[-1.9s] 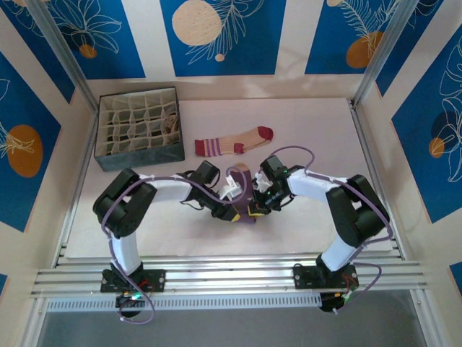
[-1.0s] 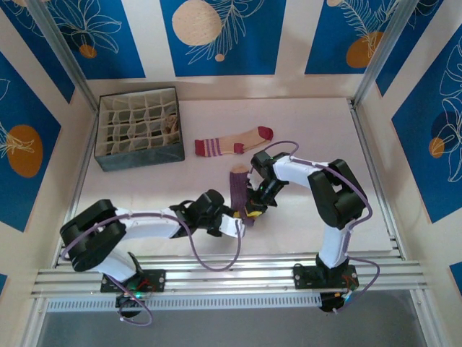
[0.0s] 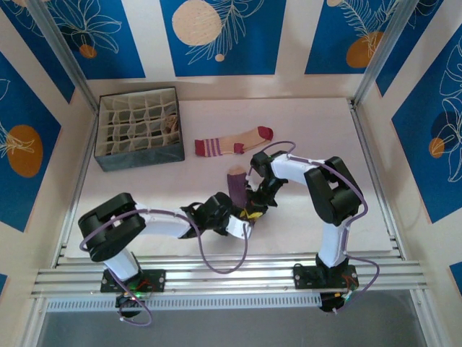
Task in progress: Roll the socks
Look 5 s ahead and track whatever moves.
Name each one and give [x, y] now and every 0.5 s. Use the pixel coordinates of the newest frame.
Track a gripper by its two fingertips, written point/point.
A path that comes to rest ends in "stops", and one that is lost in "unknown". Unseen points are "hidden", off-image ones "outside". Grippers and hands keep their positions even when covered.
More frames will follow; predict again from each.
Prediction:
robot's left gripper: [243, 215]/[241, 223] [243, 219]/[243, 219] [244, 216]/[244, 216] [241, 212]/[241, 212] [230, 208]/[231, 213] [235, 215]/[234, 225] [239, 212]/[238, 220] [244, 215]/[244, 215] stops
robot's right gripper: [250, 218]/[250, 218] [250, 214]/[260, 215] [251, 210]/[259, 212] [249, 211]/[251, 211] [246, 210]/[246, 210] [244, 212]/[244, 212] [245, 213]/[245, 213] [251, 211]/[260, 212] [249, 205]/[257, 206] [246, 207]/[247, 207] [252, 212]/[252, 212]

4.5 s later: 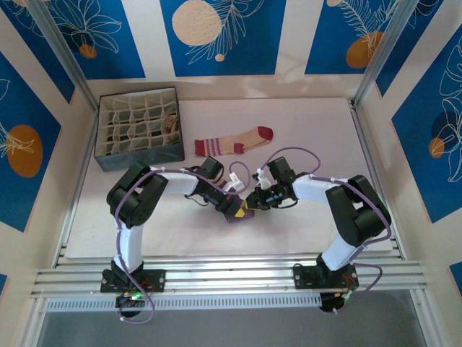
robot's left gripper: [242, 214]/[242, 214] [244, 215]/[244, 216] [246, 214]/[246, 214] [246, 214]/[246, 215] [241, 212]/[242, 215] [232, 194]/[235, 197] [238, 192]/[240, 194] [239, 189]/[240, 193] [235, 211]/[235, 222] [236, 217]/[236, 218] [238, 220]/[238, 220]
robot's right gripper: [246, 207]/[247, 207] [252, 211]/[252, 211] [260, 214]/[268, 216] [253, 217]/[261, 218] [250, 217]/[250, 217] [252, 220]/[252, 220] [248, 223]/[248, 223] [249, 220]/[249, 220] [249, 220]/[249, 220] [249, 221]/[249, 221] [250, 198]/[252, 199]

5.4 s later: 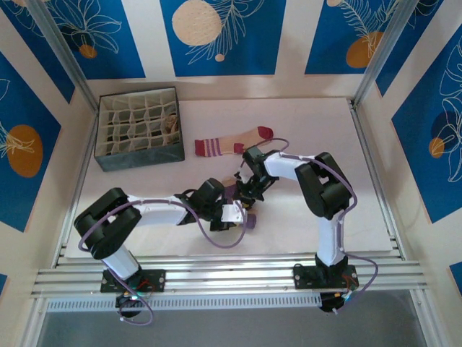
robot's left gripper: [238, 222]/[238, 222] [241, 224]/[241, 224] [242, 221]/[242, 221] [239, 219]/[239, 219] [236, 217]/[237, 218] [229, 204]/[231, 211] [236, 212]/[236, 223] [240, 216]/[240, 216] [242, 216]/[242, 216] [241, 212]/[241, 213] [233, 205]/[235, 210]
robot's right gripper: [236, 207]/[236, 207] [245, 207]/[246, 207] [255, 199]/[259, 200] [248, 208]/[255, 209] [248, 211]/[248, 211] [245, 211]/[245, 211] [244, 211]/[244, 211] [243, 210]/[251, 211] [249, 206]/[257, 208] [245, 207]/[249, 208] [243, 207]/[243, 207]

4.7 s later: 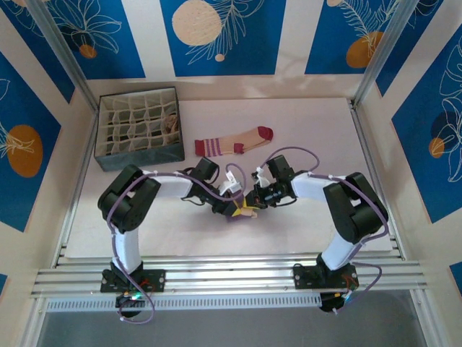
robot's left gripper: [239, 211]/[240, 213] [232, 202]/[234, 210] [236, 209]/[236, 222] [240, 210]/[240, 211] [244, 214]/[244, 215] [245, 213]/[245, 214] [236, 204]/[238, 211] [236, 213]/[236, 225] [238, 211]/[238, 217] [241, 212]/[241, 212] [240, 209]/[240, 209]
robot's right gripper: [245, 206]/[245, 206] [243, 206]/[243, 206] [242, 207]/[242, 207] [245, 206]/[254, 208] [255, 204]/[263, 207] [248, 209]/[253, 210] [246, 209]/[247, 209] [245, 209]/[246, 210] [245, 210]/[247, 210] [249, 201]/[258, 204] [243, 206]/[252, 209]

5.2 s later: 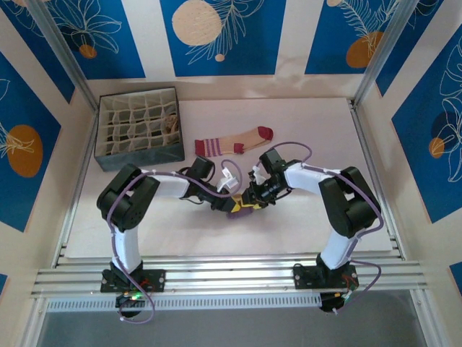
purple sock with beige toe: [240, 207] [235, 207] [235, 207] [237, 207] [240, 207] [239, 207] [238, 206] [238, 206] [237, 206] [237, 199] [239, 178]
robot's left gripper: [239, 208]/[239, 209] [234, 201]/[235, 208] [234, 206]/[235, 217] [239, 211]/[239, 211] [238, 210]/[238, 210] [236, 206]/[236, 206] [235, 205]/[235, 205] [235, 206]/[235, 206] [234, 209]/[234, 209] [221, 180]/[224, 183] [206, 168]/[212, 179]
robot's right gripper: [242, 206]/[247, 207] [240, 207]/[242, 208] [241, 207]/[242, 208] [244, 207]/[253, 209] [254, 203]/[265, 203] [251, 209]/[262, 198] [248, 215]/[252, 198] [245, 219]/[244, 201] [240, 215]/[240, 207] [242, 206]/[244, 203] [243, 181]/[246, 179]

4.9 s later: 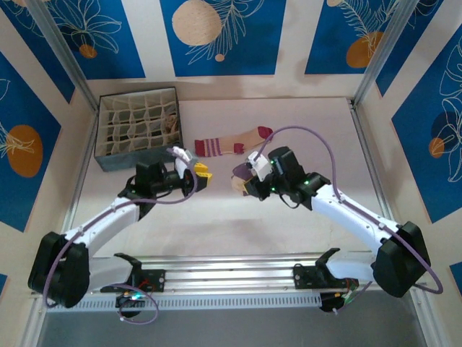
purple sock with beige toe: [242, 179] [230, 177] [224, 178] [221, 177] [219, 174] [200, 143] [175, 129] [174, 132] [179, 139] [163, 128] [154, 124]
grey divided organizer box: [139, 129] [139, 129] [139, 129] [139, 129] [139, 129] [139, 129] [139, 129] [142, 132] [152, 143] [154, 146] [154, 146]
robot's left gripper: [208, 169]/[211, 175] [213, 165]/[216, 186] [222, 168]/[217, 187] [221, 181]/[219, 185] [215, 176]/[215, 176] [197, 141]/[197, 141] [170, 126]/[170, 126] [169, 138]/[169, 138] [183, 150]/[183, 150] [153, 126]/[153, 126] [153, 126]/[153, 126]
robot's right gripper: [246, 185]/[249, 182] [232, 182]/[233, 180] [225, 183]/[226, 181] [224, 189]/[224, 187] [220, 186]/[221, 177] [218, 157]/[228, 152] [217, 148]/[230, 146] [209, 148]/[221, 147] [200, 155]/[213, 155] [194, 162]/[205, 161] [194, 165]/[203, 164]

